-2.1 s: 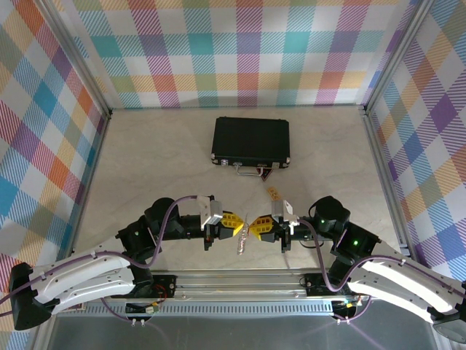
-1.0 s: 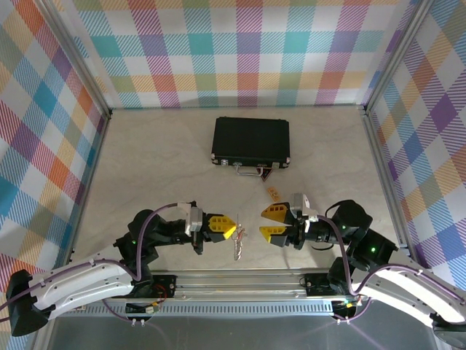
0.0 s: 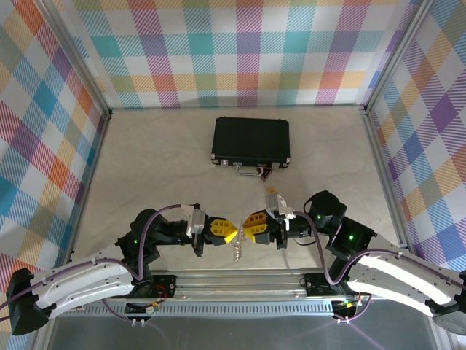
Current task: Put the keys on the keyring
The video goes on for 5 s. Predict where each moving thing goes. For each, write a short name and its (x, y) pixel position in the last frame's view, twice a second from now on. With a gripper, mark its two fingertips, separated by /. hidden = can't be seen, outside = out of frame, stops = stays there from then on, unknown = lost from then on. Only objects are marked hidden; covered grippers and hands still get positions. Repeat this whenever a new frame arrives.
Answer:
robot's left gripper: (237, 230)/(237, 231) (237, 230)/(237, 231) (238, 230)/(238, 231) (238, 230)/(238, 231) (231, 217)/(233, 227) (236, 228)/(236, 234) (235, 233)/(236, 235) (233, 232)/(233, 233) stops
robot's right gripper: (244, 231)/(243, 227) (246, 235)/(246, 228) (243, 235)/(243, 229) (243, 233)/(243, 232) (246, 225)/(246, 225) (242, 233)/(242, 233) (239, 235)/(239, 235) (238, 238)/(238, 231) (242, 242)/(242, 227) (240, 235)/(240, 224) (237, 232)/(237, 231)

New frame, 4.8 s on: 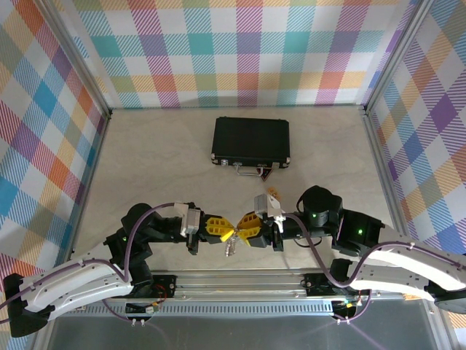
robot's right gripper: (238, 234)/(238, 228) (237, 231)/(237, 231) (236, 232)/(236, 232) (238, 233)/(238, 233) (237, 234)/(237, 234) (235, 234)/(235, 233) (239, 238)/(239, 229) (241, 232)/(241, 227) (242, 233)/(242, 229) (247, 237)/(247, 224) (241, 232)/(241, 227)

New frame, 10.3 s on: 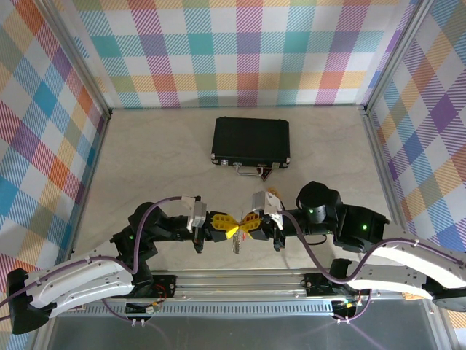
robot's right gripper: (241, 227)/(241, 227) (240, 225)/(240, 225) (242, 228)/(242, 225) (246, 228)/(246, 227) (240, 225)/(240, 225) (241, 228)/(241, 226) (245, 233)/(245, 227) (248, 232)/(248, 228) (247, 232)/(247, 232) (251, 238)/(250, 226) (248, 241)/(247, 225)

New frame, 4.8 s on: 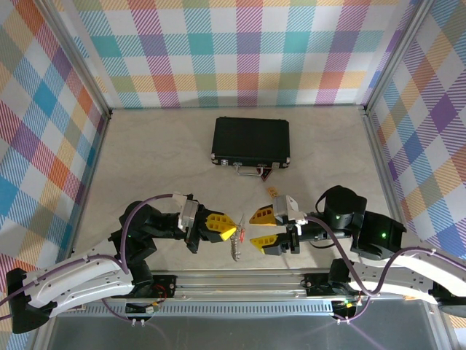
metal keyring plate with small rings: (237, 236) (233, 233) (229, 229) (227, 228) (234, 233) (232, 238) (232, 235) (227, 234) (224, 228) (229, 234) (230, 234)
robot's right gripper: (250, 241)/(250, 224) (245, 237)/(244, 227) (242, 232)/(242, 232) (240, 238)/(240, 228) (243, 242)/(243, 230) (238, 240)/(238, 228) (234, 241)/(234, 228) (233, 238)/(233, 230) (234, 233)/(234, 233) (236, 233)/(236, 233) (242, 226)/(242, 226)

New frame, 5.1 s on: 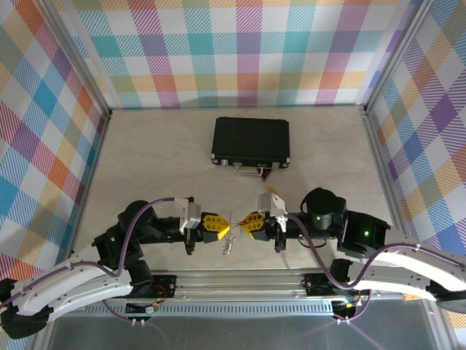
metal keyring plate with small rings: (229, 233) (229, 225) (229, 216) (235, 205) (237, 189) (230, 197) (220, 197) (220, 196) (221, 201) (223, 206) (225, 209)
key with red tag: (242, 224) (241, 216) (241, 208) (243, 197) (244, 182) (236, 185) (226, 187) (227, 190) (229, 202) (235, 215) (241, 224)
robot's left gripper: (229, 226)/(229, 226) (229, 223)/(229, 225) (215, 207)/(224, 237) (207, 200)/(222, 227) (192, 196)/(211, 220) (189, 198)/(208, 221) stops
robot's right gripper: (243, 225)/(243, 224) (241, 220)/(241, 220) (241, 209)/(241, 209) (243, 196)/(243, 195) (243, 181)/(244, 181) (233, 181)/(233, 181) (223, 183)/(223, 183) (223, 188)/(223, 188) (227, 199)/(227, 199) (232, 215)/(232, 215) (244, 230)/(244, 230)

